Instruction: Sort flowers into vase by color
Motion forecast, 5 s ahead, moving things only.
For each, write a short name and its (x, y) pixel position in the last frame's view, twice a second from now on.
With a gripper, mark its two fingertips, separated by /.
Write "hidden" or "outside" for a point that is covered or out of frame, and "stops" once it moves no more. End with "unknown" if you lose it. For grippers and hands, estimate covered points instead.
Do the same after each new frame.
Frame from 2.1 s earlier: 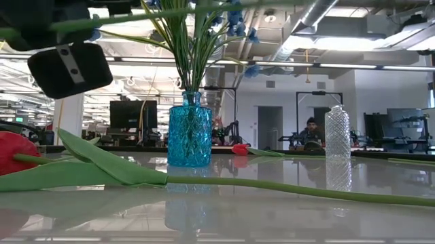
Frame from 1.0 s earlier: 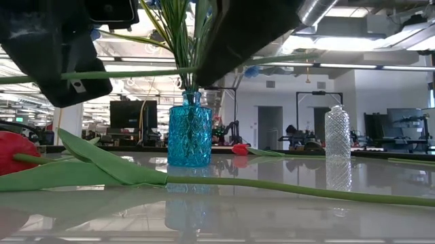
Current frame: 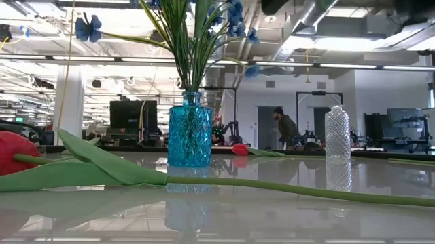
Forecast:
artificial flower with thick green stem: hidden (246, 22) (232, 26) hidden (183, 64) (176, 70) (178, 60) (174, 21) hidden hidden hidden
robot's left gripper: outside outside outside outside outside outside outside (115, 24)/(92, 8) (111, 6)/outside outside outside
robot's right gripper: outside outside outside outside outside/(149, 10) outside/(148, 4) outside outside outside outside outside

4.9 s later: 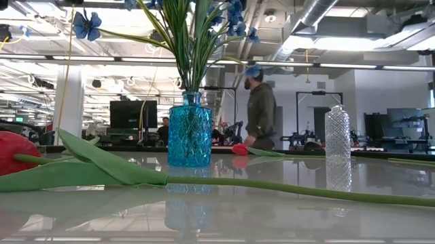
artificial flower with thick green stem: hidden (193, 24) (193, 31) (193, 40) (195, 46) (198, 52) (199, 55) stops
robot's right gripper: outside (187, 8)/(187, 9) (181, 12)/(182, 13) (180, 22)/(180, 23) (182, 30)/(183, 31) (188, 31)/(191, 41) outside/(197, 1) outside (194, 3)/(194, 5) outside outside/(221, 13)

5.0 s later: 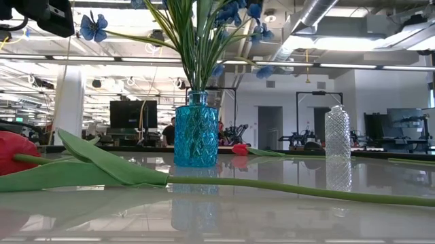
red tulip: (146, 174) (146, 174) (146, 174) (146, 174) (146, 174) (146, 174) (153, 139) (160, 105) (167, 70) hidden hidden
robot's left gripper: outside outside (92, 7)/outside (106, 27)/(90, 14) (106, 27)/(90, 14) (106, 27)/(90, 15) (106, 26)/(90, 13) (106, 27)/(90, 14) (106, 28)/(90, 15) stops
robot's right gripper: outside/(221, 13) outside/(231, 4) (268, 4)/(273, 16) (341, 41)/(347, 47) (334, 48)/(336, 70) (288, 103)/(282, 119) (219, 177)/(226, 174) (231, 212)/(235, 205) (261, 97)/(261, 97) outside outside

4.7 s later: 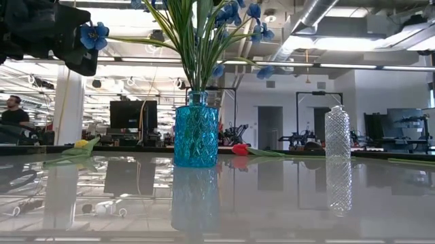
red tulip: hidden hidden (301, 32) (305, 46) (307, 53) (309, 65) (313, 73) (318, 80) stops
robot's left gripper: (106, 30)/(91, 18) (106, 32)/(91, 20) (106, 32)/(91, 20) (108, 38)/(93, 27) (108, 41)/(94, 30) stops
robot's right gripper: outside outside (305, 44)/(305, 44) (311, 53)/(311, 53) (312, 61)/(312, 61) (313, 73)/(313, 73) (316, 76)/(319, 75) (320, 70)/(322, 68) (331, 87)/(332, 87) (367, 92)/(369, 95) outside

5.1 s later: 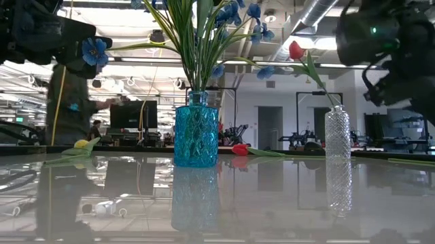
yellow tulip: (415, 161) (415, 161) (414, 161) (413, 161) (412, 161) (406, 158) (406, 159) (406, 159) (411, 137) (398, 91) (376, 62)
robot's right gripper: outside outside outside outside outside outside outside outside outside (395, 102)/(396, 101) (327, 58)/(328, 58)

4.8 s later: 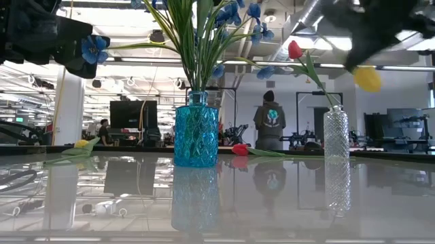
yellow tulip: (369, 73) (386, 44) (403, 16) (390, 40) (358, 99) (326, 159) (313, 182) (313, 182) (326, 167) (348, 142) (370, 117)
robot's left gripper: (107, 40)/(93, 31) (107, 41)/(93, 32) (108, 41)/(93, 32) (108, 41)/(93, 32) (107, 43)/(93, 34) (107, 50)/(93, 39) (109, 55)/(96, 44) (109, 59)/(97, 49) stops
robot's right gripper: (348, 69)/(349, 69) (313, 35)/(314, 36) outside outside outside (423, 46)/(346, 31) (352, 75)/(282, 38) outside/(272, 30) (404, 183)/(353, 174) (399, 194)/(390, 192) (368, 123)/(368, 123)

